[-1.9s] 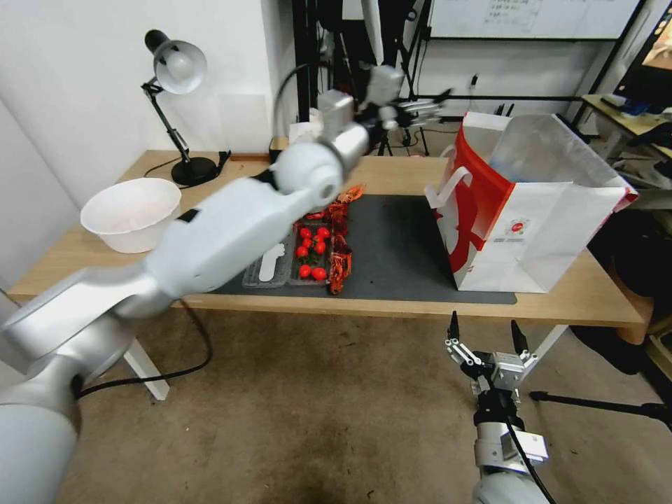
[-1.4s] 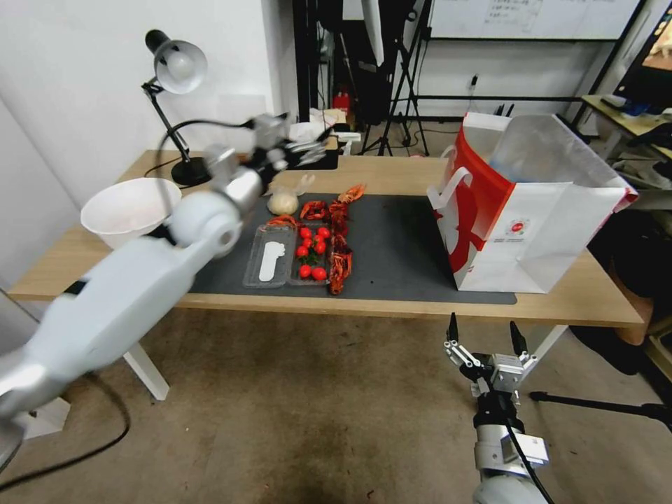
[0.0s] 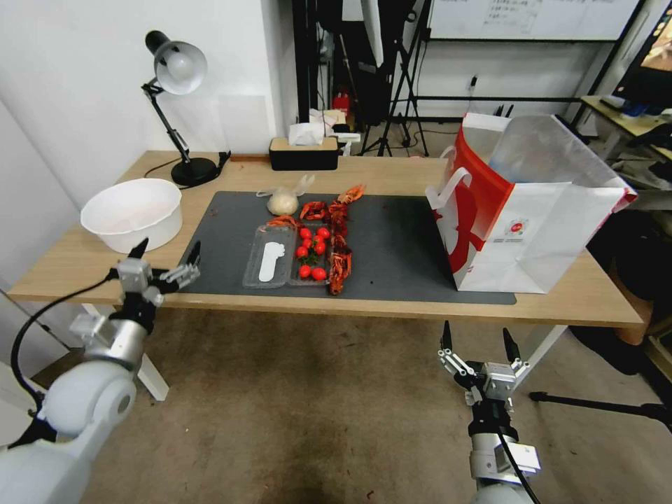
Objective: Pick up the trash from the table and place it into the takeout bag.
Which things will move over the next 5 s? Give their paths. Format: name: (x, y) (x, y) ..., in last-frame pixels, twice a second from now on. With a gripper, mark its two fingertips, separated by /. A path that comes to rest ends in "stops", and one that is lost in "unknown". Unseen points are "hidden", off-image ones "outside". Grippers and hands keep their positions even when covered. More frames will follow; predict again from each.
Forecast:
robot's left gripper: (150, 241)/(199, 244) (147, 272)/(196, 276) (143, 290)/(193, 294) (144, 297)/(193, 301) (154, 268)/(203, 277) (205, 224)/(248, 237) (234, 199)/(272, 210) (266, 189)/(301, 194) (264, 197)/(297, 203) (263, 198)/(296, 203) (272, 198)/(292, 201)

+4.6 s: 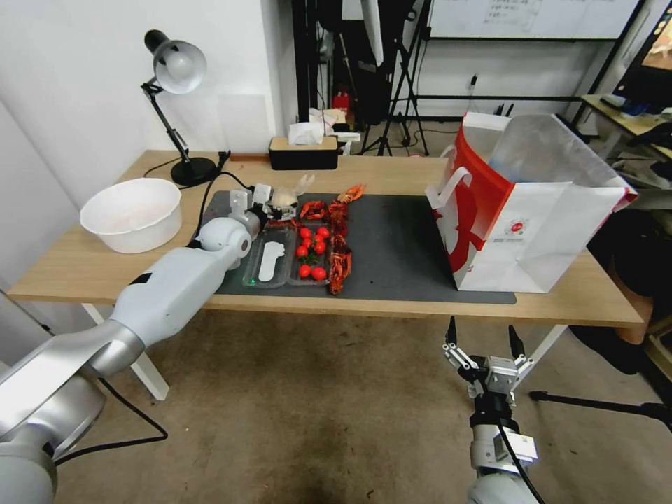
bun in clear plastic bag: (282, 201) (282, 198) (284, 196) (324, 142) (452, 100) (524, 109) (539, 149) hidden hidden hidden hidden
robot's left gripper: (264, 198)/(296, 203) (275, 199)/(290, 201) (283, 200)/(285, 200) (325, 141)/(327, 142) (446, 106)/(448, 107) (519, 123)/(522, 124) (526, 140)/(547, 150) (505, 119)/(553, 139) (408, 77)/(455, 89) (265, 71)/(309, 76) (199, 119)/(245, 126)

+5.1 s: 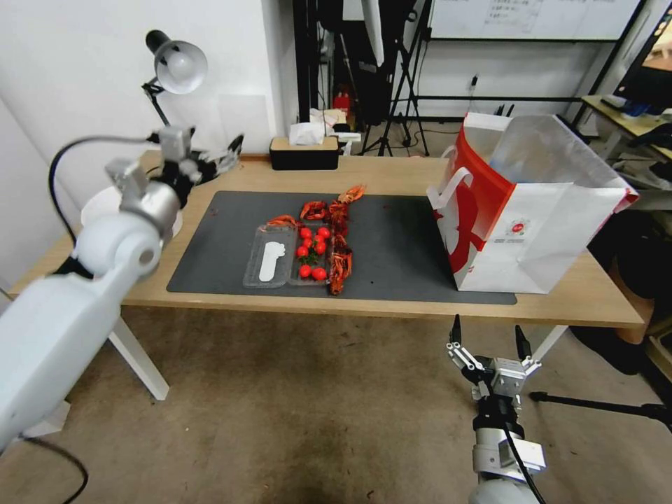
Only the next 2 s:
robot's left gripper: (194, 134)/(240, 141) (164, 187)/(212, 192) (145, 245)/(195, 246) (144, 282)/(195, 283) (147, 298)/(197, 300)

